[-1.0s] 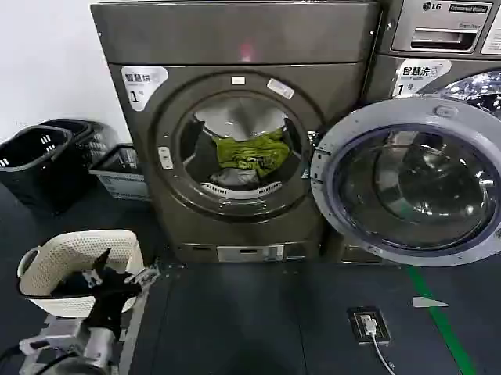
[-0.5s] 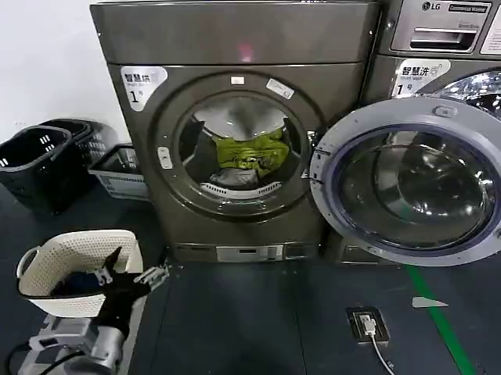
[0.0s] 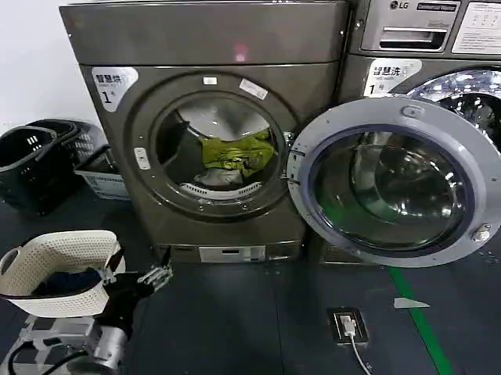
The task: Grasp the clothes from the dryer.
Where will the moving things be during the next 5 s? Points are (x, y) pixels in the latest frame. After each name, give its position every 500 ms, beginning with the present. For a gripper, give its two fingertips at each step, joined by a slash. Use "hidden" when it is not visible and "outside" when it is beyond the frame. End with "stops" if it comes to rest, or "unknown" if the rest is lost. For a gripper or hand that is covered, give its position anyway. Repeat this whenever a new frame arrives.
gray garment: (218, 178) (204, 179) (203, 180) (202, 183) (200, 190) (199, 198) (199, 207) (198, 214) stops
black two-finger gripper: (123, 248)/(169, 247) (122, 249)/(168, 248) (125, 247)/(171, 247) (125, 244)/(172, 243) (126, 242)/(172, 241) (127, 241)/(172, 241) (127, 240)/(173, 240) (129, 237)/(174, 238) (135, 222)/(178, 223) (150, 197)/(188, 198) (173, 181)/(206, 181)

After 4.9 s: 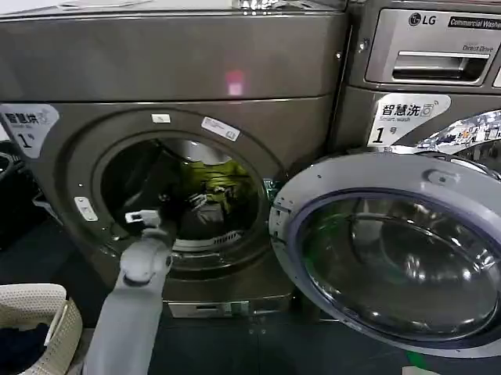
gray garment: (199, 216) (199, 216) (199, 216) (199, 216) (199, 216) (199, 216) (200, 216) (201, 216) (206, 215) (227, 205) (221, 188)
black two-finger gripper: (171, 183)/(204, 183) (181, 172)/(211, 174) (188, 164)/(215, 167) (194, 163)/(218, 171) (206, 175)/(222, 191) (213, 193)/(221, 212) (215, 203)/(220, 220) (218, 209)/(222, 217) (221, 205)/(224, 211) (230, 190)/(234, 194) (215, 171)/(221, 172)

